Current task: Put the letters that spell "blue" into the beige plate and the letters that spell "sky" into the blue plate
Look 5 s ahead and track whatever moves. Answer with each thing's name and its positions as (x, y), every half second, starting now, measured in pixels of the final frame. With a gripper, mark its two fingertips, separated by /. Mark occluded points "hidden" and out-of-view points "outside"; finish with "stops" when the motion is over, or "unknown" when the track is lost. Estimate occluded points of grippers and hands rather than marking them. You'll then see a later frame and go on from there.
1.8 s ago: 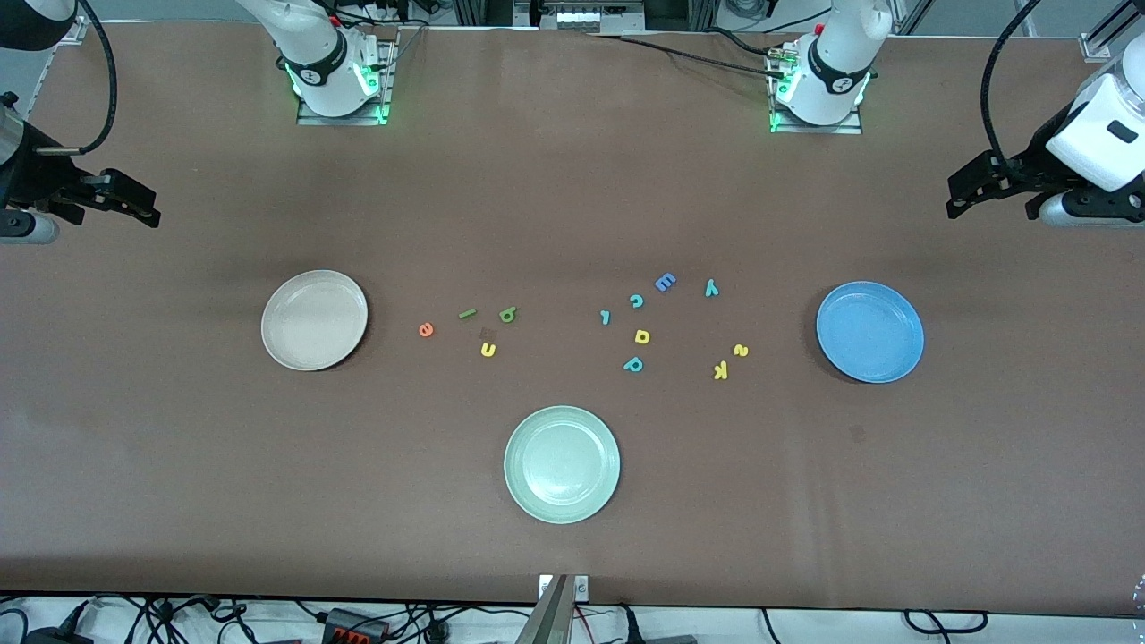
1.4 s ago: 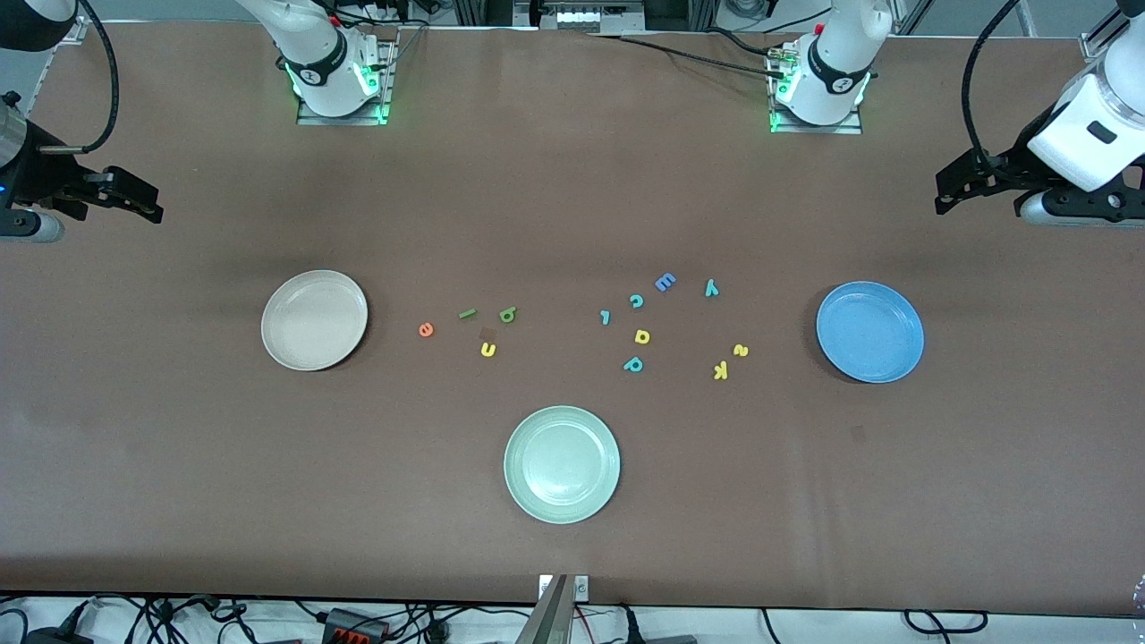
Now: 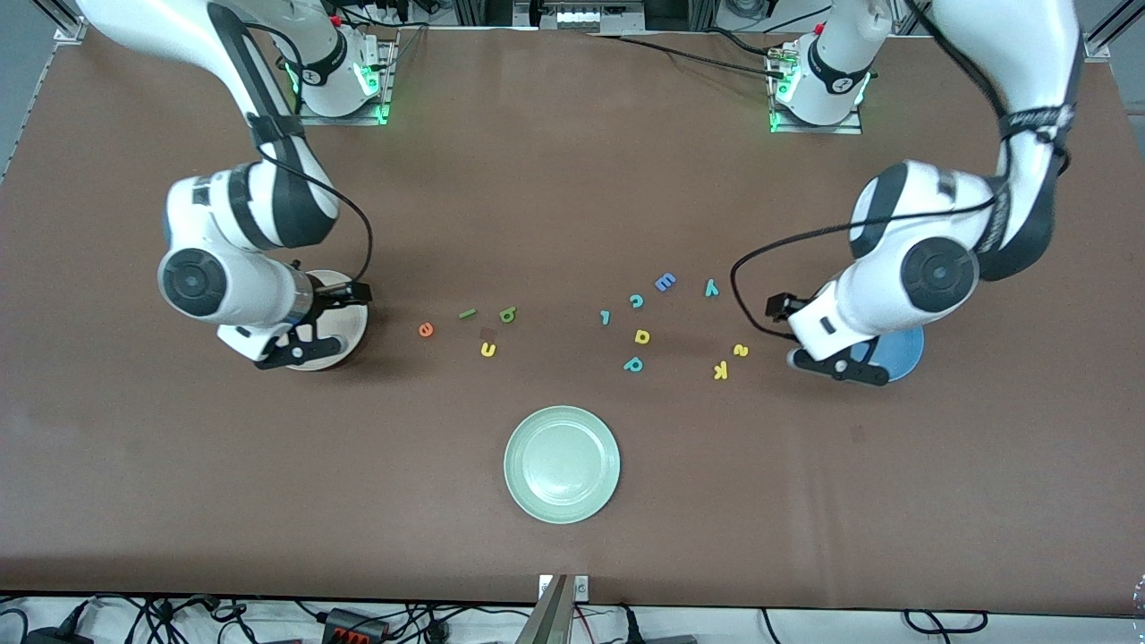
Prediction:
orange letter e: (426, 329) (426, 329) (426, 329) hidden hidden hidden hidden hidden hidden hidden (326, 313)
robot's left gripper: (777, 316)/(832, 328) (719, 359)/(768, 365) (698, 370)/(745, 372) (707, 372)/(737, 373) (710, 370)/(728, 371) (714, 372)/(726, 372) (780, 362)/(793, 363) (851, 332)/(863, 332) (831, 318)/(849, 319) (804, 322)/(855, 330) (737, 334)/(785, 343)
robot's right gripper: (312, 311)/(362, 300) (383, 318)/(429, 308) (397, 332)/(439, 323) (409, 330)/(448, 322) (413, 332)/(445, 326) (420, 336)/(433, 333) (350, 330)/(364, 329) (318, 312)/(333, 310) (323, 320)/(369, 321) (396, 301)/(440, 312) (450, 290)/(485, 316)

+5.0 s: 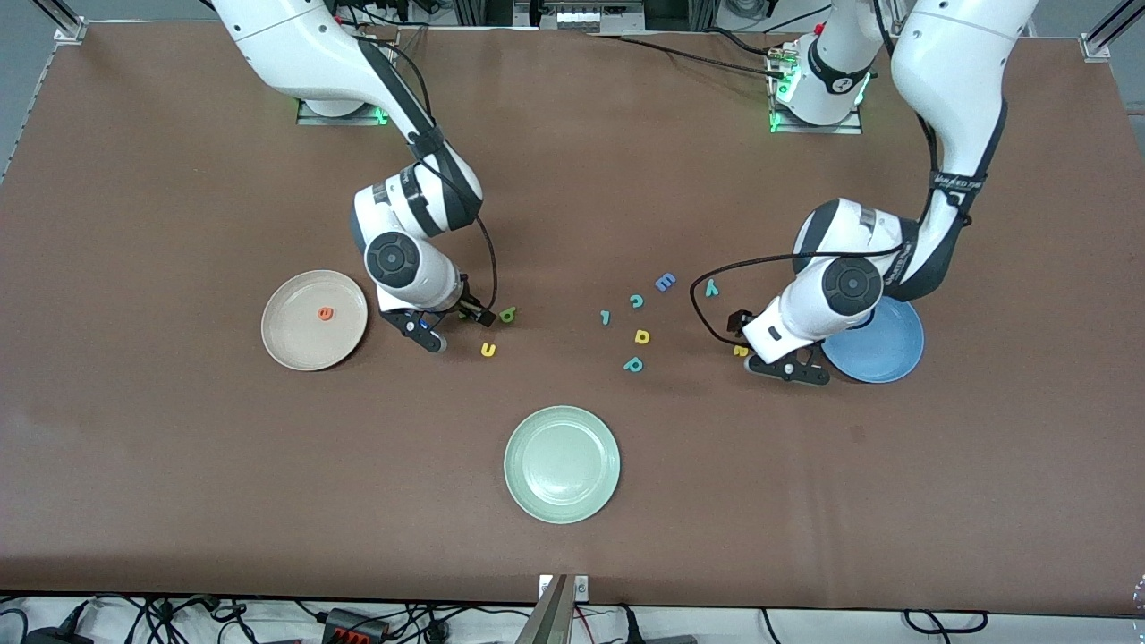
yellow letter s: (741, 351) hidden hidden hidden hidden hidden hidden hidden hidden (877, 317) (877, 317)
robot's left gripper: (738, 333)/(786, 342) (730, 346)/(774, 354) (728, 347)/(756, 353) (735, 352)/(749, 354) (758, 354)/(772, 357) (860, 328)/(875, 332) (875, 309)/(892, 312) (831, 298)/(878, 307) (729, 284)/(776, 288) (695, 283)/(740, 286) (692, 290)/(734, 292)
robot's right gripper: (449, 290)/(484, 316) (438, 300)/(467, 332) (457, 302)/(478, 324) (464, 313)/(471, 320) (455, 323)/(458, 326) (368, 323)/(372, 325) (316, 312)/(321, 313) (314, 310)/(341, 319) (386, 310)/(434, 314) (447, 309)/(494, 310) (498, 310)/(544, 305)

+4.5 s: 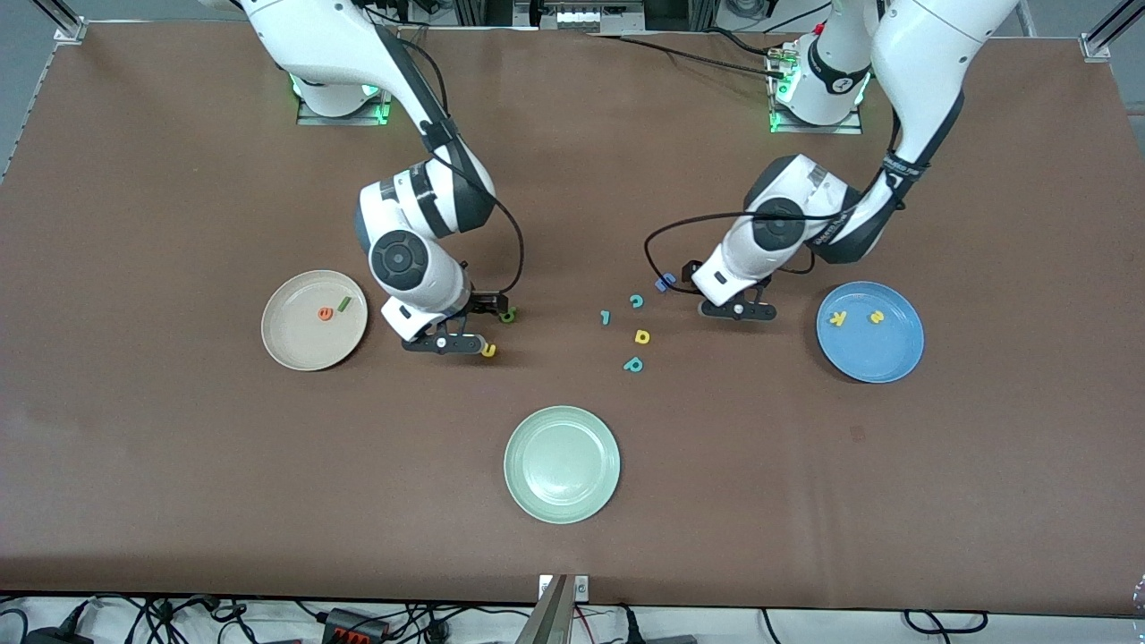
robot's left gripper: (694, 283)/(739, 286) (692, 290)/(734, 292) (703, 293)/(721, 294) (712, 296)/(724, 296) (793, 313)/(807, 315) (883, 339)/(896, 344) (868, 345)/(894, 356) (868, 336)/(916, 359) (907, 302)/(968, 322) (964, 277)/(1034, 288) (979, 264)/(1057, 272)
robot's right gripper: (447, 309)/(495, 310) (499, 310)/(544, 304) (498, 314)/(539, 308) (498, 317)/(534, 310) (500, 317)/(529, 312) (505, 317)/(522, 314) (473, 326)/(490, 325) (359, 338)/(375, 336) (299, 321)/(315, 318) (281, 320)/(306, 314) (341, 346)/(388, 331)

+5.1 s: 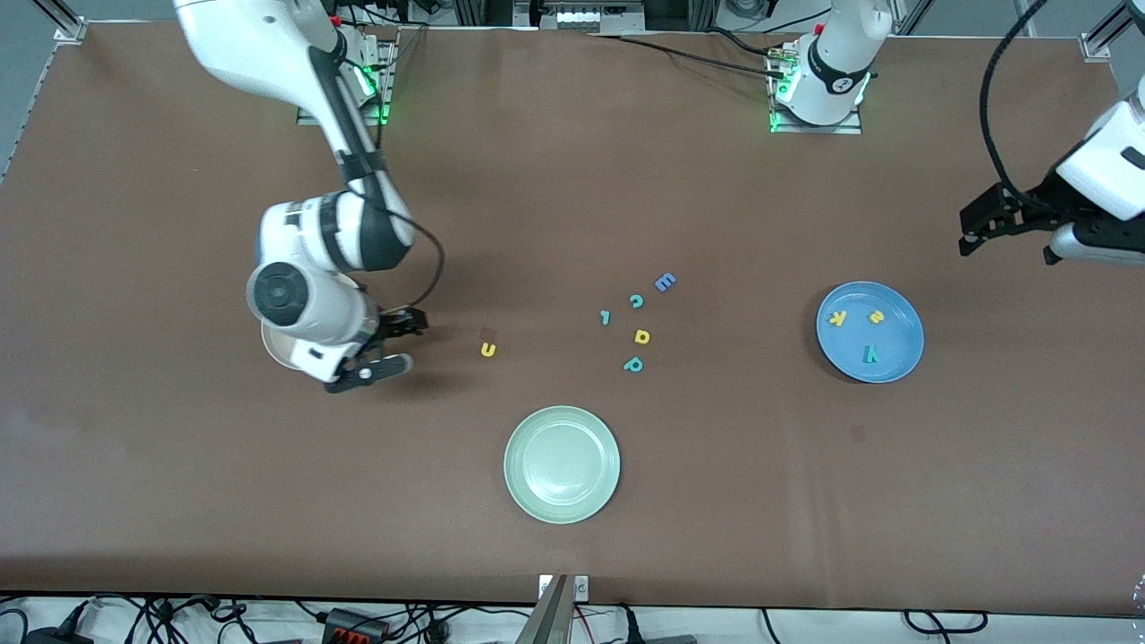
yellow letter u: (488, 349) (488, 349) hidden hidden hidden hidden hidden hidden hidden hidden (311, 308)
robot's right gripper: (369, 346)/(416, 331) (431, 341)/(478, 343) (457, 336)/(501, 346) (463, 344)/(503, 355) (475, 346)/(499, 354) (481, 349)/(493, 353) (460, 345)/(473, 349) (362, 323)/(376, 324) (311, 301)/(324, 300) (289, 309)/(321, 307) (240, 326)/(295, 321)

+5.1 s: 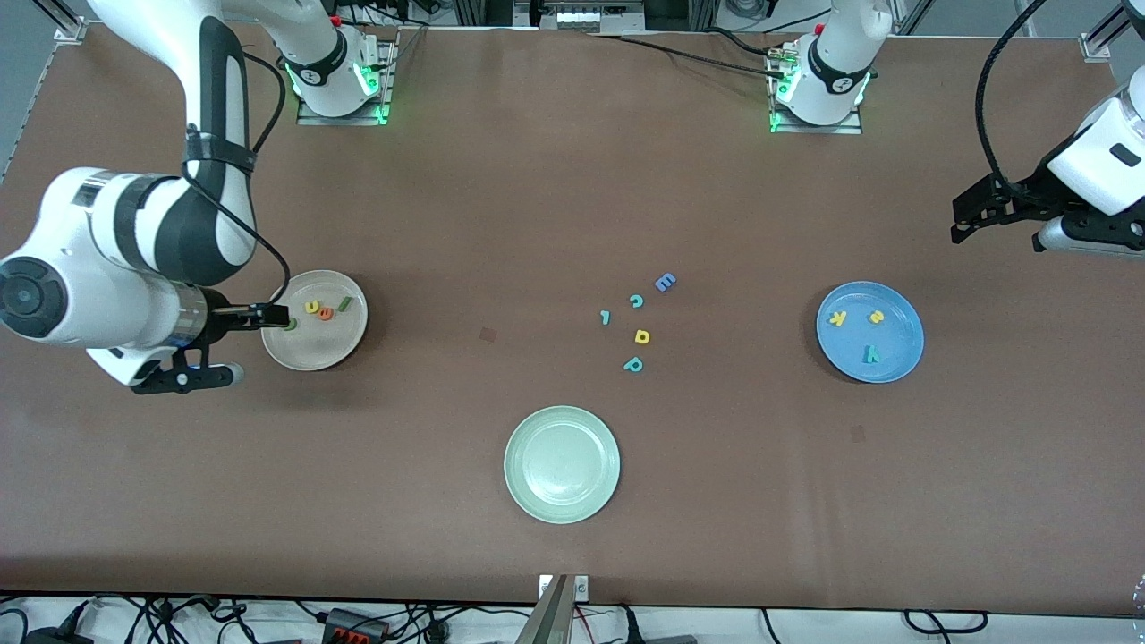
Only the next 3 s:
robot's right gripper: (227, 326)/(284, 320) (233, 332)/(291, 325) (204, 322)/(268, 316) (70, 300)/(140, 302) (58, 281)/(127, 282) (78, 251)/(145, 253) (83, 236)/(150, 237)

